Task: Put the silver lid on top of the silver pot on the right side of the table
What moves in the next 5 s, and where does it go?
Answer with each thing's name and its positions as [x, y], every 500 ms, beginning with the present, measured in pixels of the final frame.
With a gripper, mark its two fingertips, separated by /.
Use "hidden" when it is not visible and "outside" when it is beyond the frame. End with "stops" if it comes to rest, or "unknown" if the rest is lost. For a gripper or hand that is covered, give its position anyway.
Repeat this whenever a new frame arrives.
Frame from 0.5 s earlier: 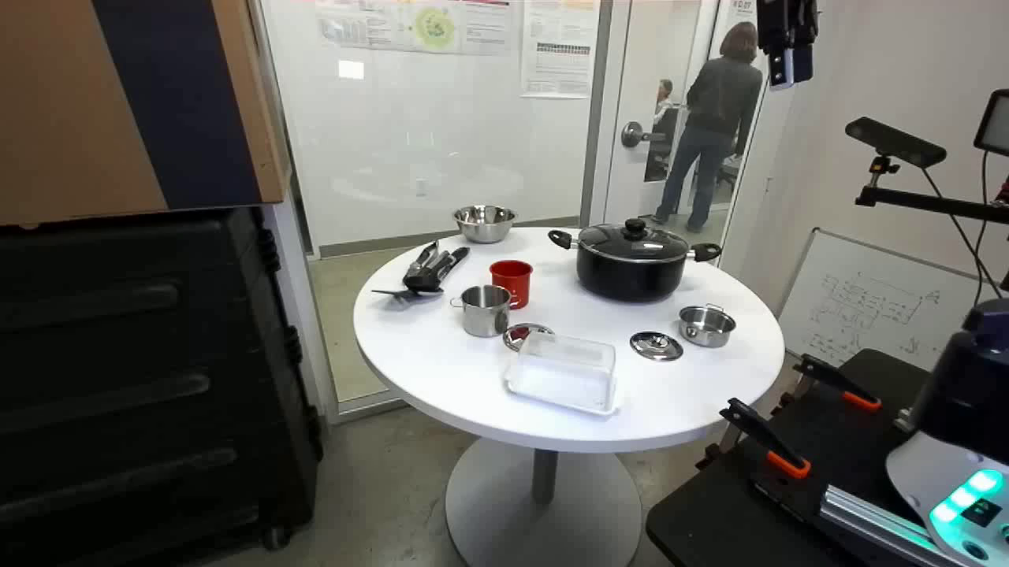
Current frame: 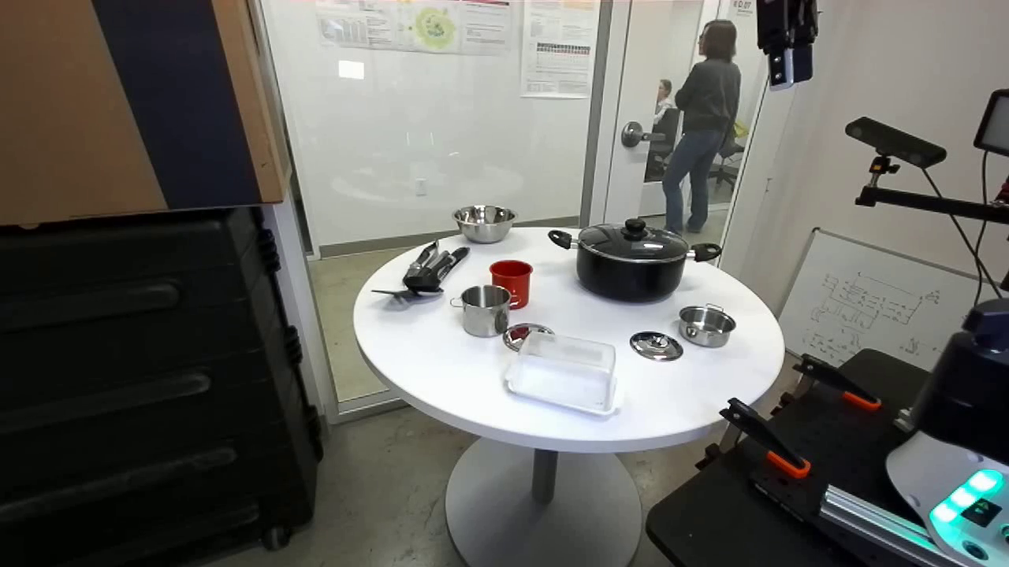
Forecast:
gripper: [800, 80]/[780, 90] [759, 89]/[730, 93] [700, 153]/[657, 153] [709, 205]/[661, 210] [709, 208]/[661, 213] [718, 249]/[666, 248] [717, 290]/[664, 285] [702, 313]/[652, 308] [694, 325]/[644, 321] [693, 327]/[643, 323] [692, 338]/[643, 333]

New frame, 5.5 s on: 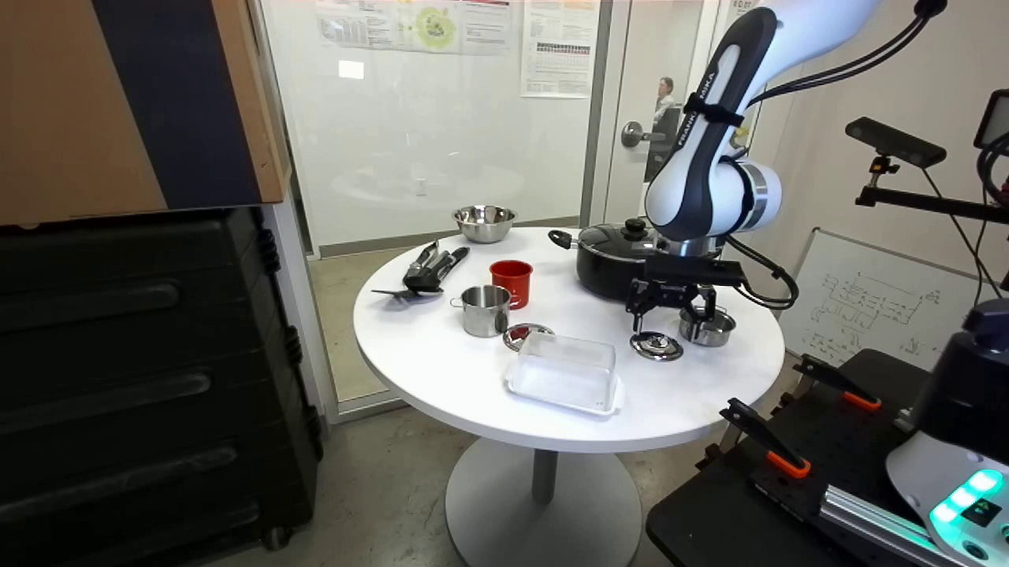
small silver lid: [656, 345] [654, 344] [653, 343] [645, 331] [667, 312] [705, 306] [721, 307] [717, 310] [709, 315] stops
gripper: [687, 340]/[639, 334] [672, 344]/[644, 340] [659, 341]/[647, 339] [651, 332]/[639, 330] [664, 304]/[652, 301] [716, 305]/[704, 302] [732, 305]/[720, 301] [722, 307]/[710, 303] [710, 313]/[699, 309] stops

